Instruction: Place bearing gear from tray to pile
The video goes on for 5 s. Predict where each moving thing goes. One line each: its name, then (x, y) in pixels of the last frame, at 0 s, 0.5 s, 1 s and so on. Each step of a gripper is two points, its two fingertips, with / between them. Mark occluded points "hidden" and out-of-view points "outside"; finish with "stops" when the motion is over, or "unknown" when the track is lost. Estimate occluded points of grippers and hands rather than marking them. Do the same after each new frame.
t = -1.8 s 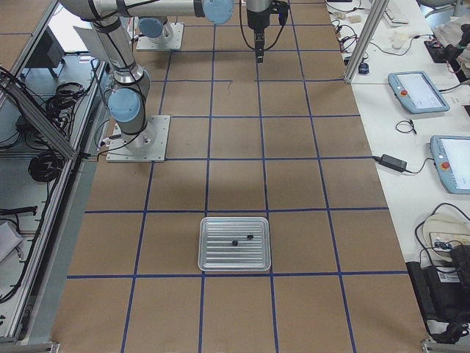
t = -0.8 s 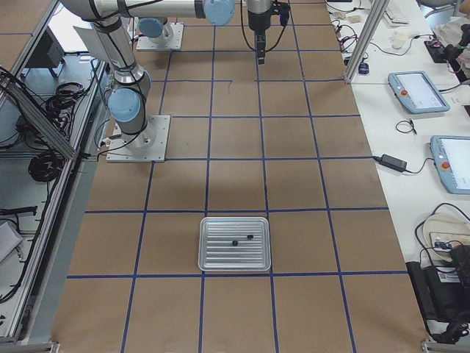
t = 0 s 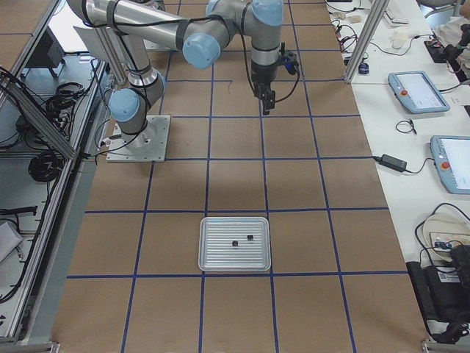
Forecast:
small black bearing gear: (250, 237) (246, 237) (243, 238) hidden hidden hidden hidden hidden hidden (250, 242) (253, 202)
robot's right gripper: (258, 98)/(266, 115) (252, 169)/(268, 187) (239, 217)/(256, 235) (237, 224)/(252, 243) (238, 226)/(251, 243) (236, 227)/(248, 243) (236, 228)/(247, 244) (235, 230)/(246, 245) (239, 237)/(242, 241) (238, 239)/(241, 242) (243, 207)/(246, 210)

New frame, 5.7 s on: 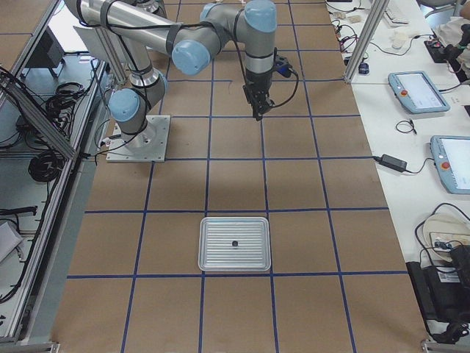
small black bearing gear: (258, 118) (260, 83) (261, 56) (260, 50) (257, 55) (254, 60) (253, 70) (253, 79) stops
robot's left gripper: outside outside outside outside outside outside outside outside outside/(255, 4) (266, 27)/(266, 37) (263, 52)/(263, 63)
robot's right gripper: (256, 118)/(259, 120) (261, 75)/(263, 77) (260, 54)/(261, 56) (259, 48)/(260, 50) (254, 54)/(255, 56) (253, 57)/(254, 59) (256, 51)/(257, 58) (265, 41)/(268, 55) (266, 55)/(274, 69) (262, 90)/(273, 105) (253, 136)/(265, 154)

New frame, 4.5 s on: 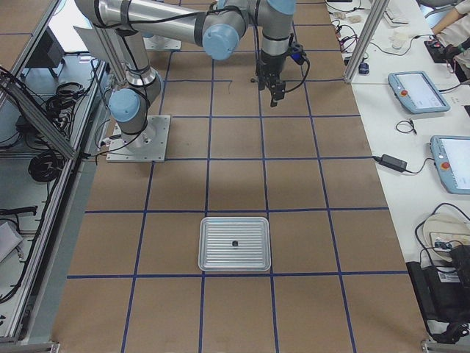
small black bearing gear: (253, 80) (253, 80) (253, 80) (253, 80) (253, 80) (254, 74) (259, 58) (263, 41) hidden hidden hidden
robot's left gripper: (266, 28)/(266, 38) (263, 53)/(262, 63) (259, 65)/(258, 75) (257, 70)/(255, 81) (255, 72)/(253, 82) (254, 76)/(254, 80) (256, 73)/(256, 76) (264, 46)/(264, 49) (262, 15)/(262, 17) (246, 1)/(246, 2) (239, 3)/(240, 4)
robot's right gripper: (262, 91)/(273, 107) (253, 137)/(265, 155) (249, 184)/(263, 203) (240, 214)/(253, 234) (235, 226)/(247, 244) (232, 229)/(244, 246) (234, 233)/(246, 250) (233, 234)/(245, 251) (234, 237)/(243, 250) (233, 238)/(241, 248) (234, 239)/(240, 247)

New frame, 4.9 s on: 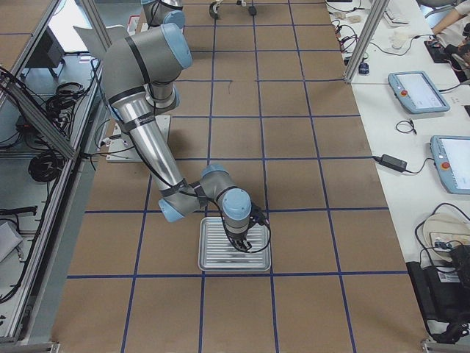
small black bearing gear: hidden hidden (244, 224) (245, 181) (246, 137) (248, 98) (250, 62) (252, 53) (252, 47) (251, 67) (249, 85)
robot's left gripper: (240, 2)/(240, 3) (239, 4)/(239, 6) (238, 3)/(239, 7) outside/(243, 5) outside/(253, 4) outside outside outside outside outside outside
robot's right gripper: (234, 239)/(240, 247) (235, 240)/(239, 244) (236, 224)/(239, 229) (240, 181)/(243, 186) (244, 134)/(247, 139) (250, 89)/(251, 93) (251, 60)/(251, 64) (252, 46)/(251, 50) (254, 44)/(253, 47) stops

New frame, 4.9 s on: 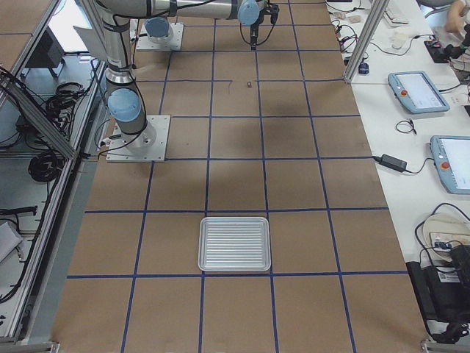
robot's left gripper: outside outside/(247, 6) (250, 3)/(248, 10) (253, 18)/(249, 26) (252, 42)/(248, 51) (249, 63)/(246, 74) (250, 77)/(248, 88) (250, 82)/(247, 92) (249, 88)/(248, 92) (251, 84)/(250, 87) (260, 57)/(260, 60)
robot's right gripper: (254, 42)/(253, 49) (255, 38)/(254, 50) (264, 40)/(263, 52) (271, 41)/(272, 54) (270, 45)/(272, 59) (259, 52)/(262, 66) (257, 58)/(258, 72) (259, 55)/(259, 69) stops

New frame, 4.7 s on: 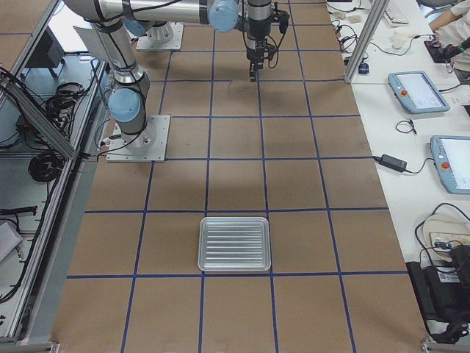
robot's left gripper: (254, 78)/(253, 81) (262, 47)/(262, 49) (265, 19)/(265, 21) (257, 5)/(256, 7) (245, 0)/(245, 2) (240, 3)/(240, 5) (239, 5)/(239, 7) (238, 5)/(238, 7) (238, 3)/(238, 8) outside/(242, 4) outside

